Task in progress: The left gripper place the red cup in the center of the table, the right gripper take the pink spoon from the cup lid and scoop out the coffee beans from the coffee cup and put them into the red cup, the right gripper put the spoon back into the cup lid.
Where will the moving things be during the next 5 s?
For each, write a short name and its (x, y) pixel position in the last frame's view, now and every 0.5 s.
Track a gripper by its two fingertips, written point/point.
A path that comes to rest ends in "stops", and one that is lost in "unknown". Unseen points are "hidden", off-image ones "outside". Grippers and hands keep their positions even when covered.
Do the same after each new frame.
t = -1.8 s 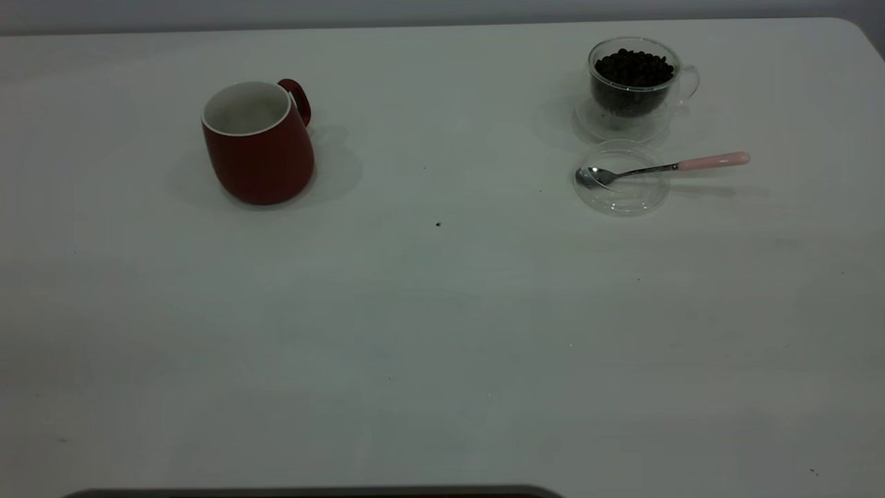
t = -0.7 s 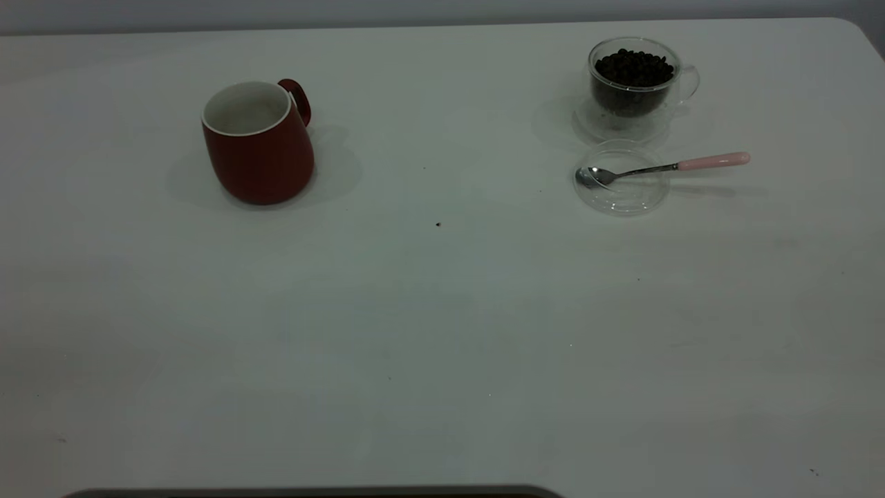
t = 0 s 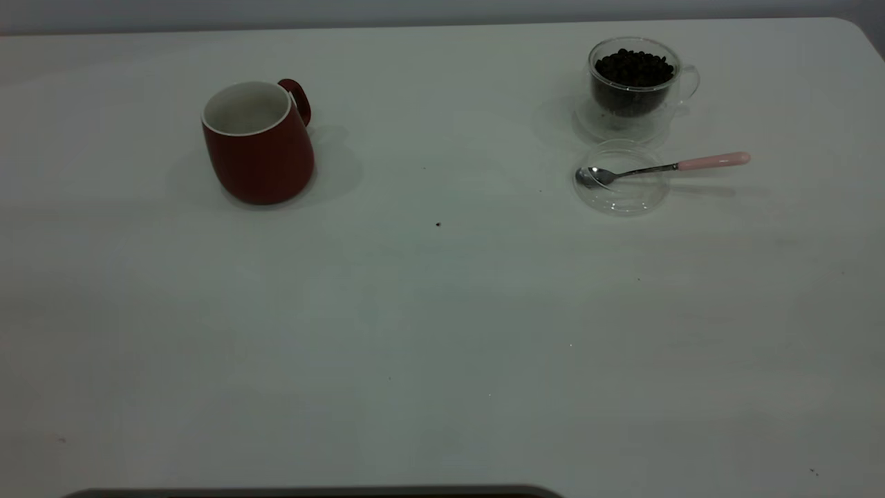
red cup: (259, 141) (259, 141) (259, 141) (265, 141) (292, 141) (362, 140) (382, 140) stops
robot's left gripper: outside outside outside/(31, 89) (126, 77)/(150, 112) (236, 107)/(234, 145) (318, 114)/(314, 152) (304, 121)/(298, 159) outside outside outside outside

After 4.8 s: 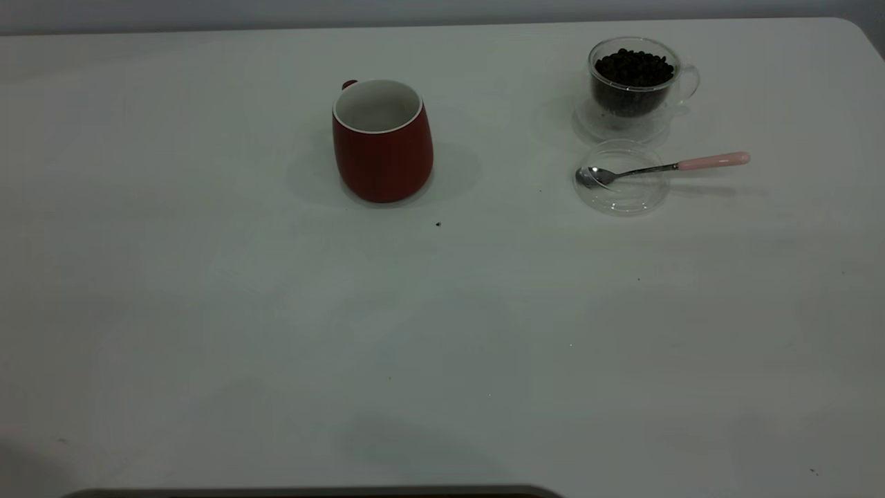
robot's right gripper: outside outside outside outside outside outside (791, 26)/(858, 39) (746, 116)/(792, 139) (751, 128)/(779, 160) (721, 141)/(741, 176) (696, 146)/(714, 182)

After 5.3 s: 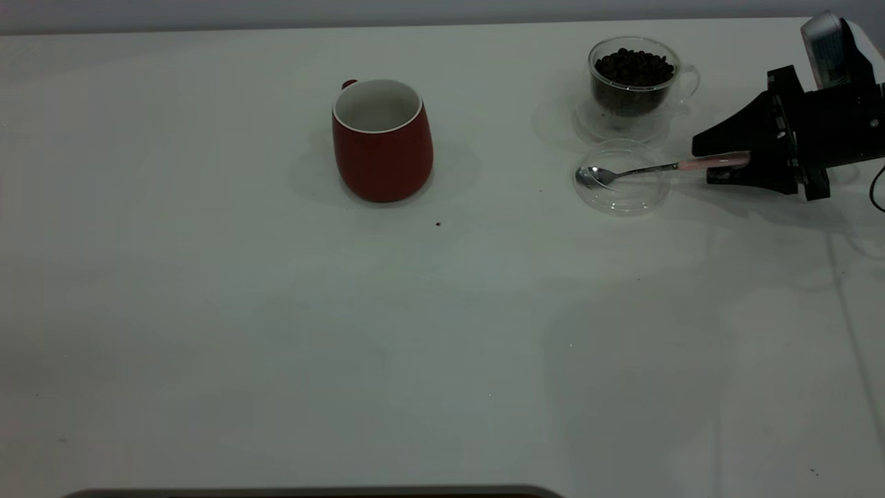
pink-handled spoon: (662, 169) (662, 166) (698, 94) (695, 76) (693, 58) (693, 50) (695, 47) (697, 46) (712, 15) (698, 6) (569, 25)
robot's right gripper: (695, 149)/(708, 175) (701, 157)/(704, 163) (744, 86)/(746, 92) outside/(731, 3) (730, 27)/(735, 32) (721, 38)/(725, 44) (741, 33)/(744, 41) (737, 29)/(740, 37) (759, 6)/(761, 16) outside/(742, 9) (614, 5)/(615, 15)

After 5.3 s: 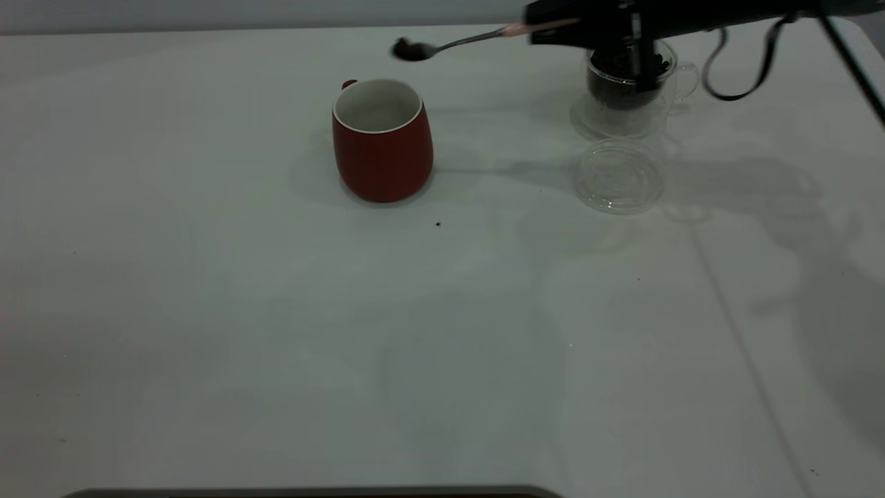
pink-handled spoon: (484, 37) (435, 58) (456, 49) (577, 84) (678, 138) (673, 158) (664, 171) (657, 177) stops
robot's right gripper: (528, 19)/(531, 29) (467, 45)/(472, 52) outside/(477, 1) (665, 35)/(669, 37) (729, 118)/(733, 122) (711, 148)/(715, 153) (707, 154)/(724, 168) (717, 129)/(743, 147) outside/(678, 22) outside outside

